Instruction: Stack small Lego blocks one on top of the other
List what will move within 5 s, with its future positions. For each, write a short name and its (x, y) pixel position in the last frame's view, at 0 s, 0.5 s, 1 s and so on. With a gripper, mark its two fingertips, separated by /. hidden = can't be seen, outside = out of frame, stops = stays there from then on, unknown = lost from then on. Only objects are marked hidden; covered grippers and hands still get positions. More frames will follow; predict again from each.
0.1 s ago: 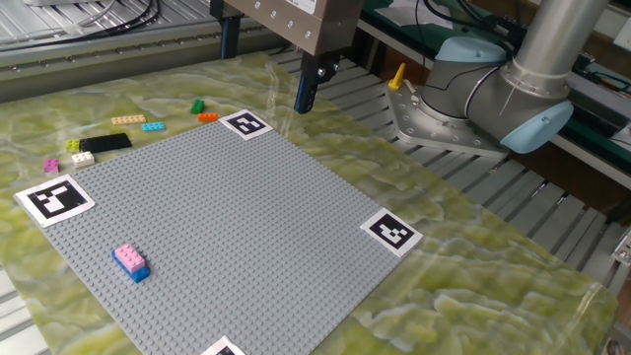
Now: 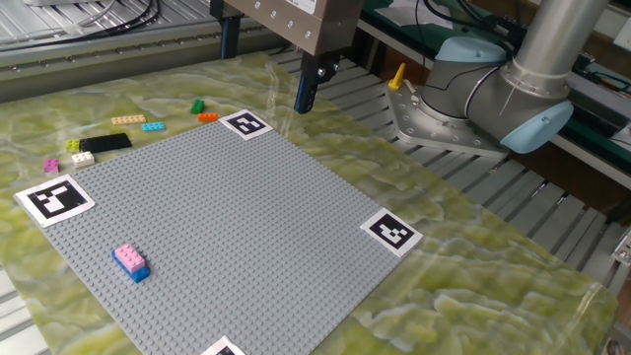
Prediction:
robot gripper: (228, 57)/(302, 112) (212, 56)/(287, 113) (197, 56)/(272, 113) (182, 55)/(257, 113) (166, 54)/(242, 113) (151, 53)/(227, 113) (135, 52)/(212, 114) (120, 52)/(197, 114) (105, 51)/(182, 114) (89, 50)/(167, 114) (80, 53)/(151, 113)

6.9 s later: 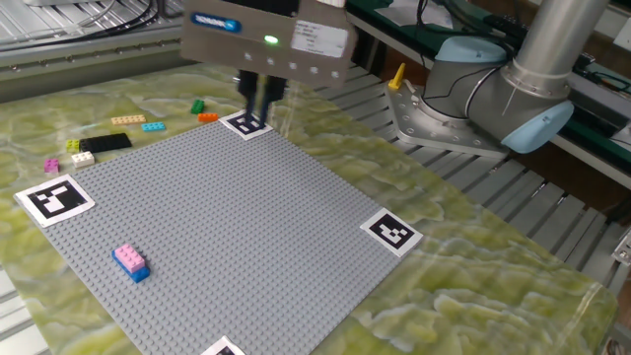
robot gripper: (246, 124)/(261, 126) (278, 127)/(292, 128) (287, 132)/(302, 133) (269, 130)/(283, 133) (256, 119)/(270, 122) (263, 117)/(276, 120) (257, 119)/(270, 121) (215, 113)/(227, 114) (211, 115)/(223, 116) (215, 117)/(227, 118) (218, 111)/(230, 112)

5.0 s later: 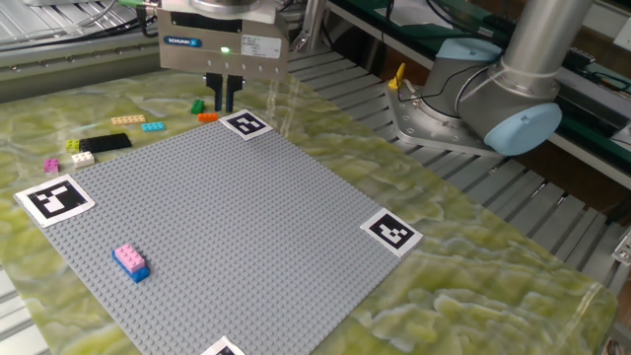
robot gripper: (218, 111)/(230, 112) (221, 107)/(232, 108) (227, 105)/(237, 106) (227, 104)/(237, 104) (225, 100)/(233, 100) (212, 95)/(224, 95) (197, 89)/(215, 89) (198, 99)/(215, 97) (197, 106)/(216, 102) (195, 108)/(218, 102) (191, 106)/(213, 97)

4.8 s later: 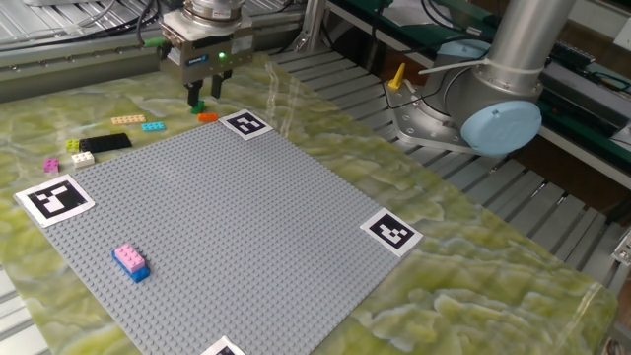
robot gripper: (192, 106)/(216, 99) (189, 104)/(210, 94) (185, 105)/(205, 89) (186, 105)/(203, 89) (194, 102)/(207, 91) (204, 101)/(214, 93) (214, 99)/(221, 95) (216, 100)/(224, 99) (213, 107)/(221, 106) (210, 111)/(218, 110) (207, 114)/(215, 113)

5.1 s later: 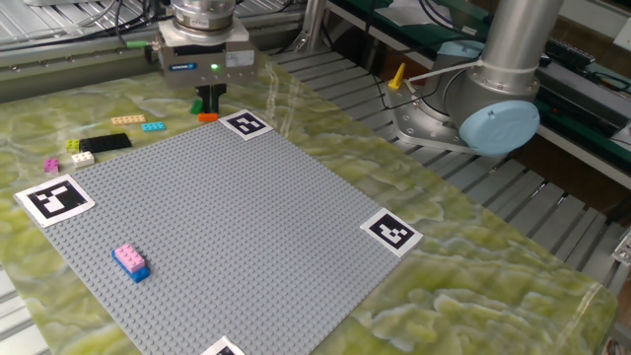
robot gripper: (206, 114)/(214, 113) (201, 113)/(209, 112) (195, 112)/(203, 111) (192, 112)/(200, 111) (178, 107)/(204, 104) (169, 104)/(209, 98) (167, 105)/(203, 100) (170, 106)/(202, 103) (167, 108)/(207, 105) (167, 108)/(207, 104) (169, 104)/(209, 101)

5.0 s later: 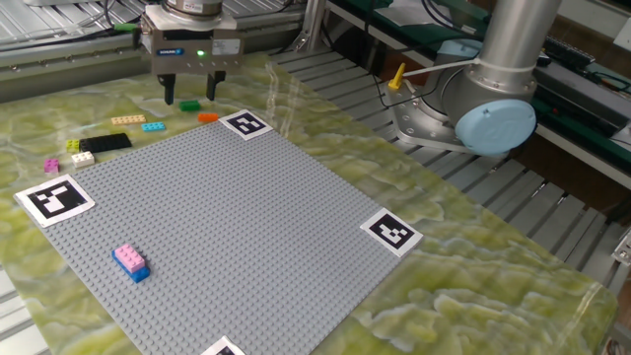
robot gripper: (169, 104)/(209, 101) (165, 105)/(207, 104) (160, 104)/(203, 105) (165, 106)/(208, 105) (169, 107)/(210, 106) (175, 107)/(205, 106) (175, 108)/(205, 108) (178, 108)/(205, 108) (180, 108)/(204, 108) (180, 105)/(203, 106) (178, 102)/(202, 103)

